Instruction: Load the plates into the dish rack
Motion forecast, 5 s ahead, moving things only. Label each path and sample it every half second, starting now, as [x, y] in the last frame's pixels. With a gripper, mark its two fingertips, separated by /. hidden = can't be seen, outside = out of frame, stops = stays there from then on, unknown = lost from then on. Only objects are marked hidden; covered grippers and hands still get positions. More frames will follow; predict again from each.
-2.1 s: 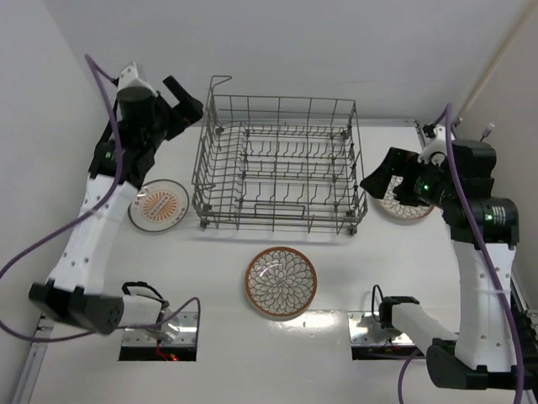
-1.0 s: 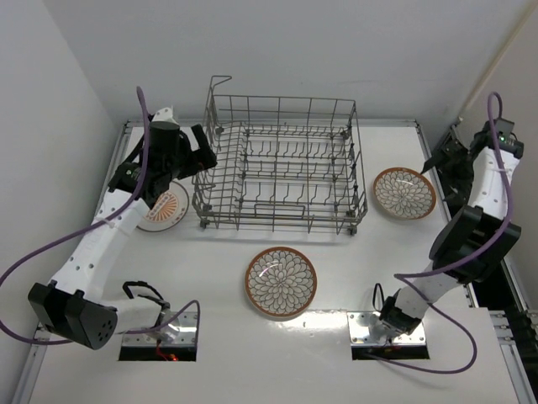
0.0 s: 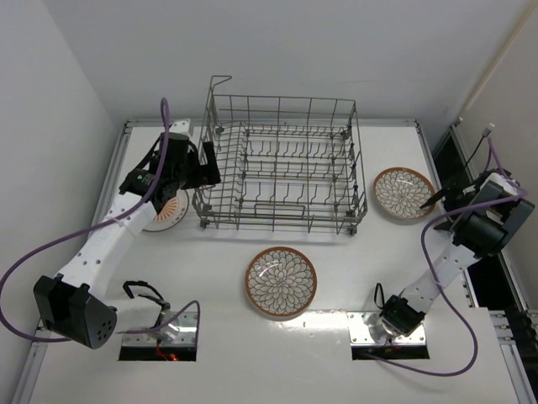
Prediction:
brown-rimmed petal-patterned plate: [404, 194] [399, 192] [404, 175] [403, 145] [351, 140] [348, 137] [347, 147] [342, 166] [339, 173] stops
robot's left gripper: [188, 177]/[219, 173] [190, 177]/[220, 173] [189, 177]/[220, 173] [190, 174]/[221, 170] [186, 174]/[217, 170] [184, 173]/[215, 169] [183, 173]/[214, 169] [182, 175]/[213, 170] [178, 175]/[209, 170] [173, 179]/[205, 174] [172, 183]/[204, 178]
robot's right gripper: [422, 208]/[433, 225] [417, 201]/[417, 201] [430, 193]/[430, 194] [424, 145]/[424, 145] [371, 148]/[372, 148] [367, 133]/[367, 133] [370, 136]/[370, 136] [358, 149]/[359, 149] [341, 158]/[347, 157] [316, 158]/[344, 154] [326, 236]/[352, 229]

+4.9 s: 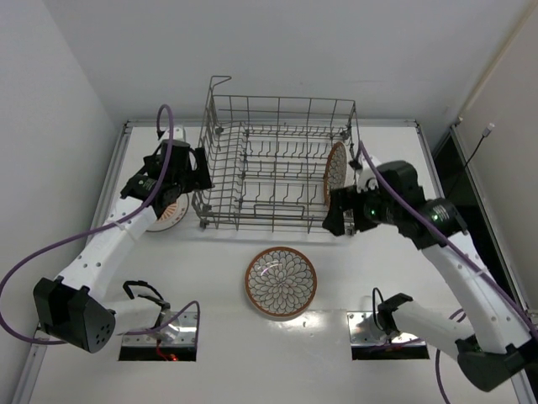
brown-rimmed petal-patterned plate: [281, 282] [281, 282] [281, 282] [281, 282] [281, 282] [282, 281] [300, 265] [328, 169] [323, 148] [333, 142] [325, 156]
robot's left gripper: [172, 182]/[204, 177] [173, 184]/[205, 178] [175, 188]/[205, 180] [164, 176]/[196, 169] [135, 157]/[171, 144] [121, 171]/[159, 158] [116, 174]/[156, 164] [127, 183]/[165, 174] [133, 187]/[170, 179] [143, 191]/[180, 186] [144, 195]/[180, 190]
robot's right gripper: [324, 224]/[351, 216] [331, 270]/[351, 268] [324, 263]/[344, 260] [315, 263]/[333, 266] [311, 278]/[328, 285] [303, 281]/[308, 282] [322, 272]/[322, 273] [367, 180]/[367, 180] [349, 145]/[350, 145] [352, 133]/[353, 133] [338, 145]/[338, 145]

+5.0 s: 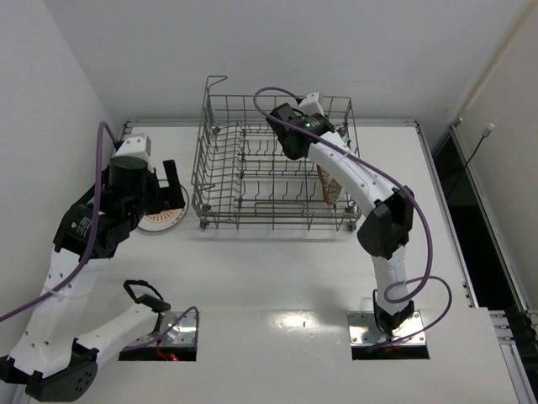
brown-rimmed petal-patterned plate: [324, 156] [316, 165] [318, 171] stops
white plate with orange sunburst: [158, 205] [158, 205] [158, 205] [158, 205] [158, 205] [158, 205] [158, 205] [158, 205] [156, 208] [154, 210] [174, 162]
robot's left gripper: [144, 195]/[181, 190] [143, 195]/[179, 190] [142, 202]/[179, 197] [137, 198]/[174, 193] [153, 197]/[185, 186] [138, 178]/[162, 156] [157, 176]/[175, 158] [163, 199]/[179, 183] [172, 196]/[173, 195] [175, 187]/[176, 186] [170, 142]/[170, 142]
robot's right gripper: [337, 146]/[338, 146] [326, 161]/[326, 161] [319, 176]/[331, 174] [307, 167]/[336, 169] [296, 156]/[331, 158] [296, 183]/[329, 178] [292, 189]/[324, 182] [293, 192]/[324, 186] [297, 199]/[328, 193] stops

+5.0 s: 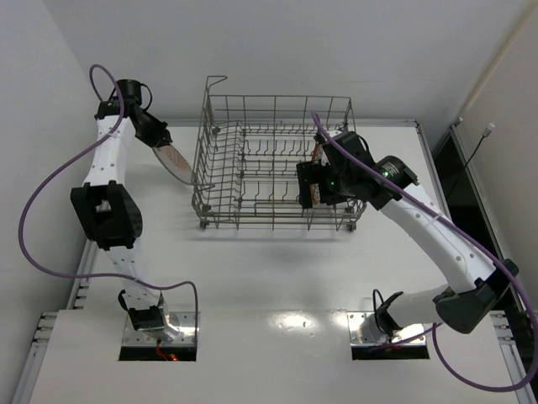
white plate with orange sunburst: [174, 161] [164, 132] [166, 34] [275, 82] [301, 121] [295, 144] [296, 151] [304, 143] [310, 145] [303, 169] [306, 171]
robot's left gripper: [170, 142]/[170, 142] [159, 108]/[159, 108] [156, 26]/[156, 26] [264, 70]/[264, 70] [298, 113]/[298, 113] [293, 131]/[293, 131] [296, 137]/[296, 137] [306, 124]/[306, 124] [308, 130]/[308, 130] [300, 158]/[300, 158] [310, 151]/[310, 151]
robot's right gripper: [301, 200]/[332, 195] [309, 198]/[341, 192] [333, 190]/[369, 189] [341, 189]/[377, 190] [352, 183]/[389, 187] [360, 181]/[397, 187] [360, 181]/[397, 187] [358, 181]/[396, 186] [357, 182]/[395, 187] stops

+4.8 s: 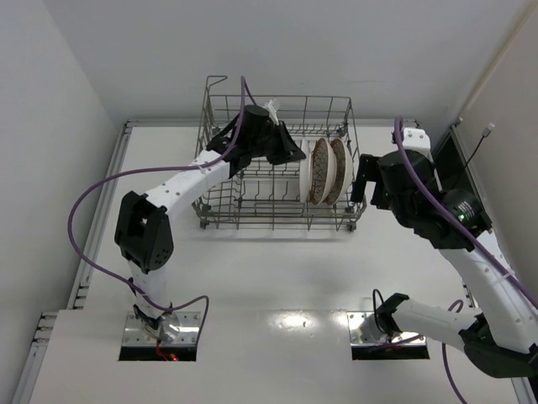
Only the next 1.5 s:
robot's left gripper: [306, 155]/[306, 155] [310, 154]/[310, 154] [305, 154]/[316, 150] [299, 140]/[318, 133]
robot's right gripper: [358, 184]/[395, 189] [360, 187]/[398, 192] [358, 185]/[397, 189] [350, 179]/[388, 180]

